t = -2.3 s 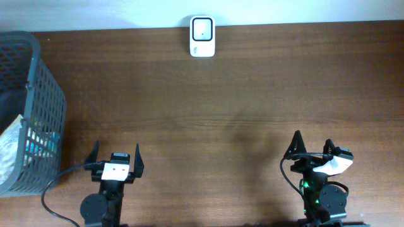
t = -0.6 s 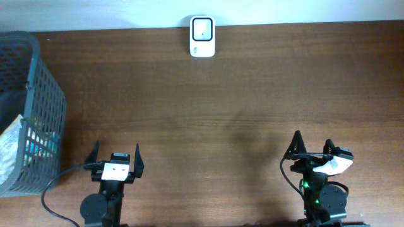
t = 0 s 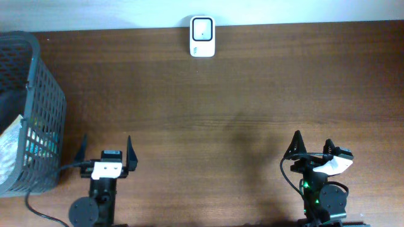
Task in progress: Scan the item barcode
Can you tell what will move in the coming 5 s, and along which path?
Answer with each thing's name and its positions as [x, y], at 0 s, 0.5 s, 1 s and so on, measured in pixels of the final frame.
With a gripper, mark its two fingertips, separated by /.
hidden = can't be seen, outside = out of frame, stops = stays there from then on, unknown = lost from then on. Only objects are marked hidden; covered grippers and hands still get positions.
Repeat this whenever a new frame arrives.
large pale yellow snack bag: [10, 149] hidden hidden hidden [10, 149] [10, 149] [10, 149] [10, 149] [9, 149] [3, 126] [66, 98]
robot's left gripper: [85, 134]/[125, 136] [68, 87]/[113, 96] [86, 45]/[126, 65] [96, 45]/[133, 65] outside outside outside outside/[1, 134] [8, 160]/[8, 156] outside outside

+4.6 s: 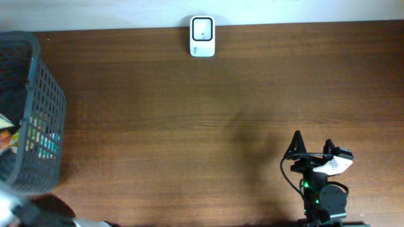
large pale yellow snack bag: [2, 120] [82, 93] [161, 90] [213, 111] [221, 117] stops
robot's left gripper: outside [15, 47]/[18, 44] [168, 66]/[171, 66] [215, 103]/[223, 105] [189, 46]/[222, 52] outside/[33, 19] outside outside/[16, 110] [2, 134]/[33, 120] [4, 126]/[33, 119] [11, 128]/[37, 125]

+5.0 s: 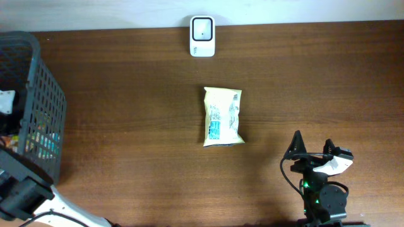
green and yellow pouch: [30, 131] [30, 131] [30, 131] [10, 109] [27, 66] [135, 91] [184, 108] [189, 112] stops
robot's left gripper: [11, 128]/[37, 125] [9, 127]/[32, 125] [29, 129]/[29, 129] outside [21, 39]/[21, 39] [160, 69]/[160, 69] [183, 107]/[192, 105] [131, 45]/[164, 34] outside [6, 150]/[22, 119] [31, 163]/[44, 134]

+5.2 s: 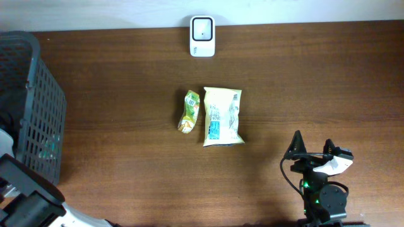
small teal packet: [47, 147] [48, 146] [41, 138] [23, 86] [146, 96] [178, 112] [174, 113] stops
robot's left gripper: [35, 166]/[48, 137] [40, 155]/[46, 142] [36, 139]/[36, 139] [4, 79]/[4, 79] [147, 88]/[147, 88] [170, 109]/[182, 106] [102, 51]/[136, 39] outside outside/[3, 107] outside/[9, 124] [7, 142]/[7, 142]

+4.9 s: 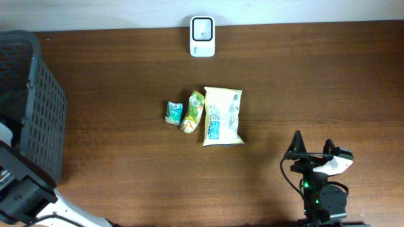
small orange packet: hidden hidden [91, 71] [136, 101] [154, 114] stops
robot's left gripper: [7, 143]/[9, 141] outside [95, 79]/[96, 79] [152, 110]/[153, 109] [157, 119]/[181, 116] [135, 71]/[169, 65] [107, 65]/[144, 58] stops
robot's right gripper: [297, 131]/[326, 139] [297, 131]/[326, 139] [297, 131]/[326, 139] [297, 131]/[326, 139] [297, 131]/[326, 139] [297, 131]/[326, 139] [291, 131]/[318, 136] [258, 134]/[283, 129] [232, 130]/[250, 132] [217, 128]/[234, 130] [227, 132]/[229, 132]

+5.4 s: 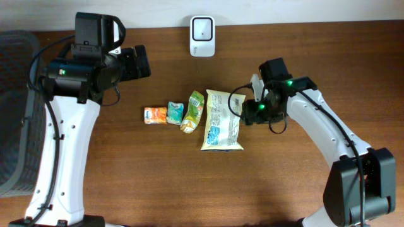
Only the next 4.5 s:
large pale yellow snack bag: [223, 121] [231, 117] [238, 114] [242, 112] [242, 112] [224, 110] [229, 117] [241, 117] [244, 116] [245, 116]
robot's right gripper: [240, 118]/[255, 116] [193, 134]/[207, 133] [229, 140]/[244, 142] [267, 104]/[292, 112] [252, 111]/[270, 120] [232, 109]/[241, 115] [247, 121]/[247, 122] [259, 108]/[261, 107] [261, 103]/[279, 111] [258, 92]/[282, 92]

